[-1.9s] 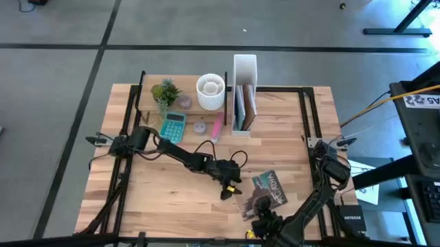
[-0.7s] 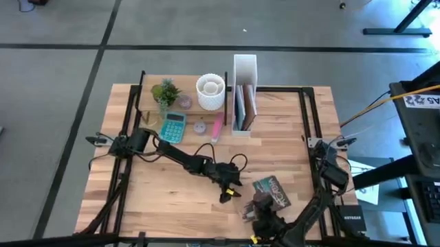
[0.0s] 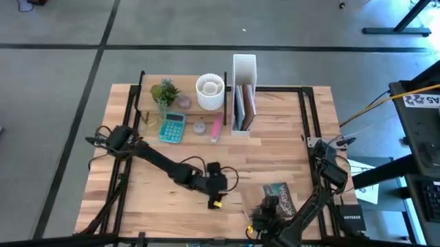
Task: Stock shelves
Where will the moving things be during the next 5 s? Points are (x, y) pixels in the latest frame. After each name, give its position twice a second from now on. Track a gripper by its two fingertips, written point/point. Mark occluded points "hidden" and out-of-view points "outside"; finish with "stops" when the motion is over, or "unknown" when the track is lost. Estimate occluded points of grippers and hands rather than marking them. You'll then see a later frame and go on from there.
dark-covered book: (269, 202) (245, 199) (236, 203) (238, 206) (232, 205) (227, 204) (221, 203) (215, 200) (237, 182) (249, 122) (253, 95)
left gripper: (228, 195)/(227, 191) (209, 196)/(206, 182) (204, 202)/(200, 188) (215, 219)/(216, 204) (215, 215)/(215, 204) (214, 211)/(214, 204) (210, 206)/(210, 202) (208, 201)/(208, 197) (197, 202)/(197, 197) (196, 199)/(196, 195) (195, 198)/(195, 193)
right gripper: (255, 210)/(263, 205) (239, 205)/(243, 202) (243, 208)/(246, 205) (241, 209)/(245, 207) (233, 210)/(237, 207) (226, 210)/(229, 207) (225, 215)/(226, 204) (224, 206)/(225, 201) (239, 189)/(244, 186) (251, 135)/(255, 133) (253, 108)/(257, 107)

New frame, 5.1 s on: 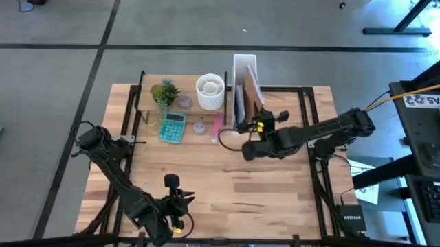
dark-covered book: (253, 91) (247, 84) (246, 84) (245, 82) (249, 82) (248, 83) (247, 84) (250, 86) (252, 90) (249, 95) (244, 102)
right gripper: (253, 104)/(257, 103) (247, 99)/(251, 99) (245, 98)/(250, 97) (245, 97)/(249, 96) (249, 97)/(253, 97) (247, 97)/(251, 97) (246, 97)/(250, 97) (249, 99)/(253, 98) (249, 102)/(254, 101) (245, 107)/(252, 106) (238, 117)/(251, 114)

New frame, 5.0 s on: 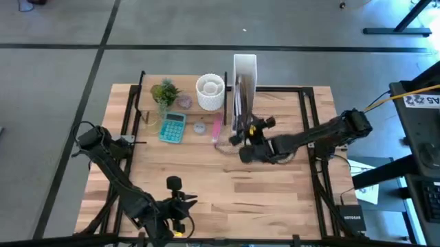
long pink and white case: (217, 126) (217, 126) (217, 126) (217, 126) (217, 126) (217, 130) (244, 167) (271, 203) (286, 211) (283, 206) (282, 206)
left gripper: (198, 200)/(198, 196) (208, 183)/(202, 177) (219, 165)/(206, 157) (223, 135)/(210, 131) (222, 129)/(212, 127) (219, 140)/(210, 137) (240, 172)/(236, 168) (261, 205)/(262, 198) (275, 212)/(276, 204) (274, 206)/(276, 195) (243, 172)/(245, 158)
right gripper: (238, 117)/(251, 114) (240, 162)/(249, 156) (243, 207)/(247, 198) (243, 208)/(247, 198) (242, 209)/(247, 199) (241, 210)/(246, 200) (263, 227)/(267, 217) (286, 244)/(287, 235) (290, 246)/(291, 239) (284, 246)/(285, 239) (272, 243)/(272, 234)

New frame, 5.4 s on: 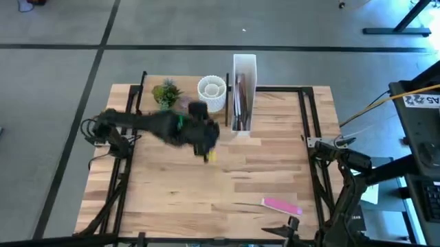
round white pen holder: (212, 93) (212, 93) (210, 93) (208, 135) (154, 203) (135, 220) (132, 220) stops
left gripper: (217, 143)/(217, 128) (217, 106)/(216, 92) (212, 100)/(211, 94) (204, 140)/(205, 134) (148, 208)/(145, 202) (125, 222)/(121, 215) (126, 222)/(120, 214) (128, 221)/(120, 212) (137, 193)/(130, 182) (146, 161)/(141, 150) (155, 130)/(152, 118)
right gripper: (263, 240)/(261, 229) (260, 241)/(259, 230) (260, 241)/(258, 230) (260, 241)/(258, 230) (257, 240)/(257, 226) (257, 240)/(256, 226) (257, 240)/(256, 226) (257, 240)/(256, 226) (255, 240)/(254, 226) (252, 240)/(252, 226) (250, 239)/(249, 225)

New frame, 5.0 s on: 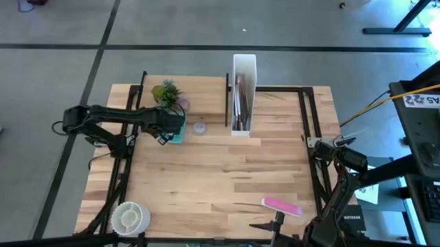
gold wire cup: hidden hidden hidden hidden (254, 186) (274, 179) (280, 188) (280, 187) stops
left gripper: (155, 128)/(153, 115) (163, 139)/(162, 128) (170, 150)/(172, 141) (190, 165)/(194, 157) (251, 188)/(254, 179) (271, 183)/(272, 174) (280, 191)/(279, 183) (281, 192)/(282, 183) (266, 191)/(267, 179) (233, 183)/(233, 167) (210, 148)/(203, 134)
right gripper: (250, 239)/(249, 225) (255, 242)/(255, 230) (260, 245)/(260, 235) (266, 246)/(266, 239) (272, 246)/(273, 240) (272, 246)/(273, 239) (273, 246)/(274, 239) (273, 246)/(274, 239) (272, 246)/(272, 239) (266, 246)/(267, 238) (261, 246)/(261, 236)

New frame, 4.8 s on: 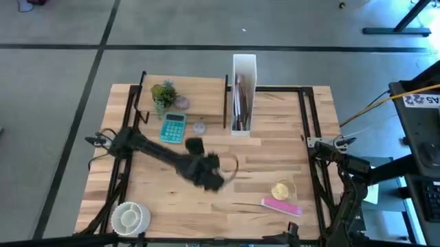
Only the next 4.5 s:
left gripper: (217, 174)/(213, 158) (199, 108)/(188, 99) (192, 103)/(175, 98) (190, 104)/(174, 100) (191, 103)/(175, 100) (192, 102)/(176, 100) (190, 103)/(176, 101) (189, 104)/(175, 101) (190, 106)/(176, 104) (196, 121)/(183, 118)
right gripper: (261, 246)/(262, 237) (260, 246)/(260, 235) (260, 246)/(260, 235) (260, 246)/(260, 235) (257, 245)/(256, 234) stops

